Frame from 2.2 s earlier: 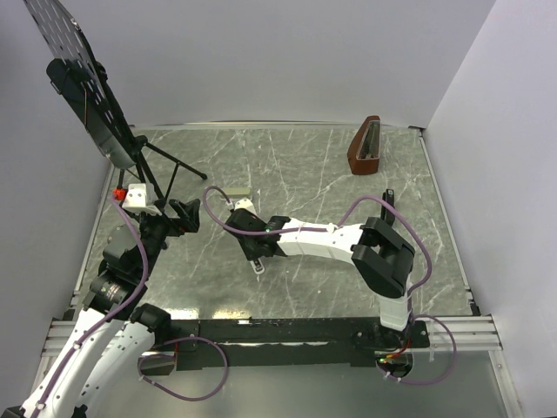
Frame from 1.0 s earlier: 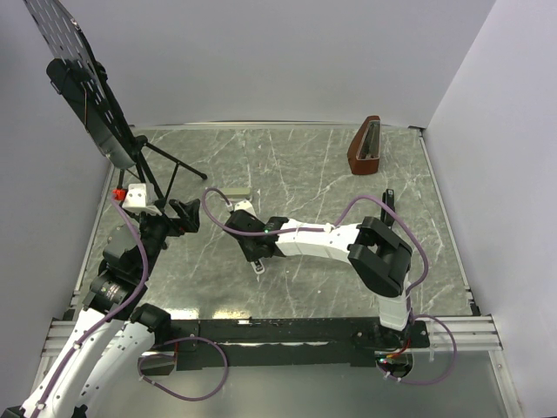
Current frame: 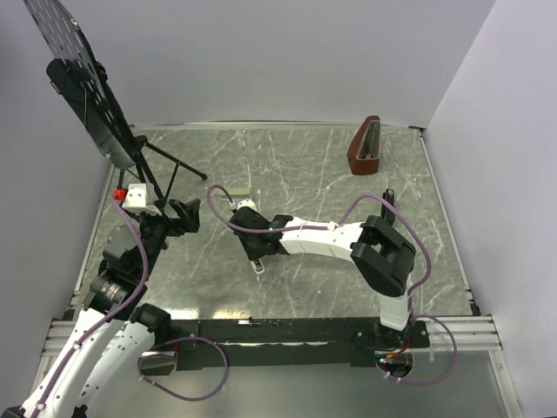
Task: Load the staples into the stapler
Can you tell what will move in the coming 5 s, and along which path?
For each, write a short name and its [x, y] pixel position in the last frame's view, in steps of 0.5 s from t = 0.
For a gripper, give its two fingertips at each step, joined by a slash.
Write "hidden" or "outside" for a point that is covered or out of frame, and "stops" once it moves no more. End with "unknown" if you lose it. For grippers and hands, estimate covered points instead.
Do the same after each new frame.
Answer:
robot's right gripper: [251, 254]/[254, 253] [251, 254]/[253, 253] [252, 257]/[254, 255] [253, 260]/[256, 257] [252, 263]/[262, 257] [255, 248]/[266, 243] [254, 252]/[264, 246] [252, 254]/[262, 249] [255, 257]/[265, 252] [259, 263]/[269, 258] [265, 266]/[279, 255]

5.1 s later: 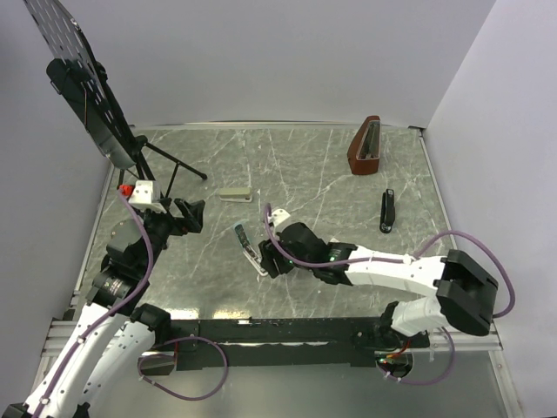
light blue stapler: [251, 250] [251, 250] [251, 250] [249, 251] [249, 251] [251, 252] [250, 254] [234, 262] stops
robot's left gripper: [171, 199]/[202, 201] [182, 199]/[212, 206] [187, 199]/[216, 208] [192, 201]/[221, 211] [194, 202]/[222, 212] [208, 204]/[232, 225] [207, 203]/[231, 224] [202, 199]/[228, 219] stops
robot's right gripper: [261, 264]/[274, 254] [255, 276]/[268, 263] [258, 270]/[268, 262] [260, 268]/[266, 262] [260, 266]/[265, 261] [264, 258]/[264, 258] [257, 277]/[265, 267] [255, 273]/[263, 264] [244, 272]/[256, 260] [249, 268]/[259, 261] [252, 263]/[256, 260]

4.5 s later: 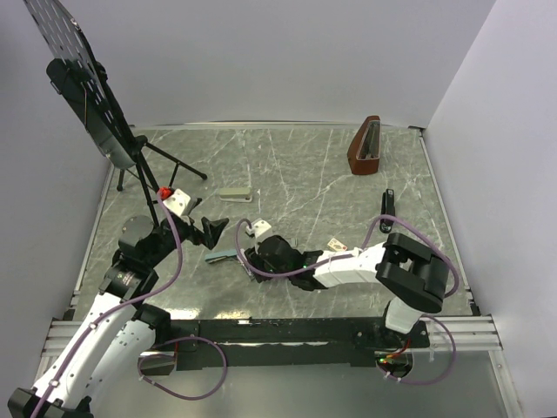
light blue stapler: [233, 262] [235, 259] [241, 256] [251, 256] [252, 247] [252, 243] [253, 248] [255, 252] [256, 254] [259, 257] [265, 263]
robot's left gripper: [201, 199]/[227, 218] [201, 199]/[227, 218] [201, 199]/[227, 218] [201, 199]/[227, 219] [211, 203]/[234, 225] [218, 204]/[238, 228] [226, 217]/[238, 251] [235, 220]/[238, 255] [243, 234]/[240, 256] [244, 241]/[241, 253] [258, 246]/[255, 258]
robot's right gripper: [249, 268]/[259, 261] [252, 263]/[256, 260] [259, 259]/[259, 259] [265, 263]/[265, 263] [265, 254]/[265, 254] [264, 252]/[264, 252] [265, 257]/[265, 257] [268, 261]/[268, 261] stops

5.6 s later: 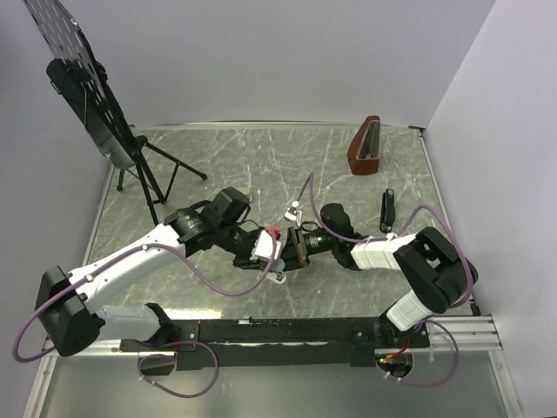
light blue stapler: [273, 270] [267, 274] [264, 277] [262, 284] [261, 288] [261, 286] [261, 286] [261, 286] [261, 286] [264, 283] [270, 276]
robot's left gripper: [275, 260]/[271, 271] [278, 271]/[273, 284] [283, 277]/[280, 287] [279, 288]/[276, 297] [277, 284]/[274, 298] [270, 236]/[277, 268] [205, 208]/[235, 227] [177, 208]/[211, 217] [172, 208]/[206, 216] [152, 209]/[187, 212] [148, 210]/[182, 212]
robot's right gripper: [270, 269]/[270, 269] [272, 273]/[272, 273] [271, 271]/[271, 271] [267, 263]/[272, 263] [279, 254]/[286, 253] [289, 262]/[298, 259] [276, 276]/[283, 270] [271, 291]/[277, 287] [267, 288]/[279, 278] [256, 294]/[268, 276] [268, 291]/[273, 283]

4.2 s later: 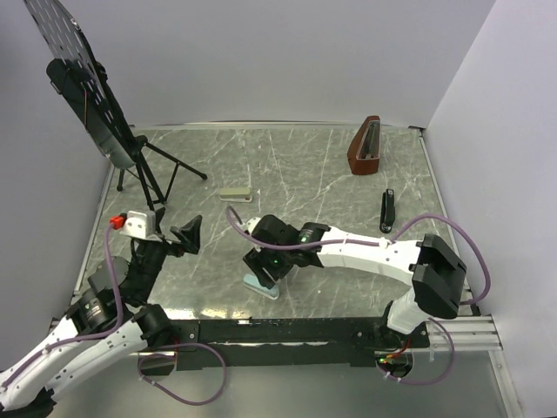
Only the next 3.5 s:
light blue stapler: [261, 286] [267, 280] [272, 273] hidden [361, 221] stops
robot's left gripper: [165, 208]/[200, 214] [148, 210]/[183, 212] [147, 210]/[182, 211] [147, 208]/[181, 208] [146, 202]/[178, 199] [145, 203]/[176, 198] [135, 202]/[167, 196] [130, 203]/[162, 194]
robot's right gripper: [262, 284]/[275, 269] [261, 296]/[271, 280] [274, 274]/[280, 267] [345, 218]/[353, 217] [356, 225]/[368, 226] [361, 201]/[390, 208] [410, 217]/[442, 227] [401, 225]/[434, 233]

